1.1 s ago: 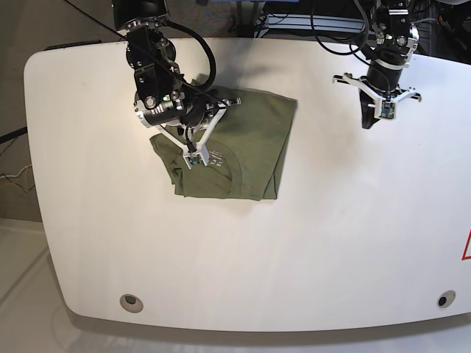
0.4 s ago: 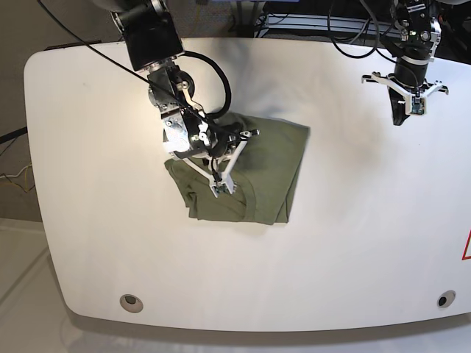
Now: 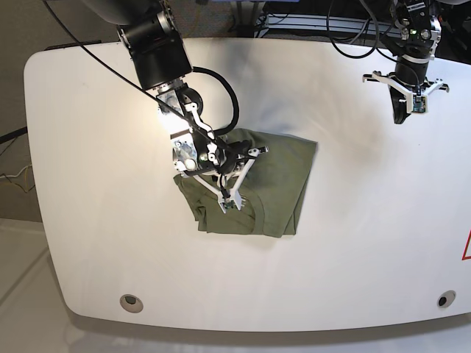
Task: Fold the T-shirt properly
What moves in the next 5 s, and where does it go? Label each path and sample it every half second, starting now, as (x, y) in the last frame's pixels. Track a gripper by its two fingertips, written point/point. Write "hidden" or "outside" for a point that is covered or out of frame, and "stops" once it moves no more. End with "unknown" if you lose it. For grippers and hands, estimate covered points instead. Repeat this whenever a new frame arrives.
olive green T-shirt: (249, 182) (254, 197) (255, 201) (254, 199) stops
robot's left gripper: (400, 122)/(400, 122) (401, 123)/(401, 123) (400, 122)/(400, 122) (399, 122)/(398, 122) (400, 119)/(399, 119) (451, 96)/(451, 96) (453, 66)/(452, 66) (439, 39)/(439, 39) (413, 22)/(413, 22) (370, 3)/(370, 3) outside
robot's right gripper: (236, 160)/(236, 160) (242, 177)/(242, 177) (245, 187)/(245, 187) (240, 207)/(240, 207) (211, 219)/(211, 219) (93, 170)/(93, 170) (48, 88)/(48, 88) (34, 33)/(34, 33) outside outside outside

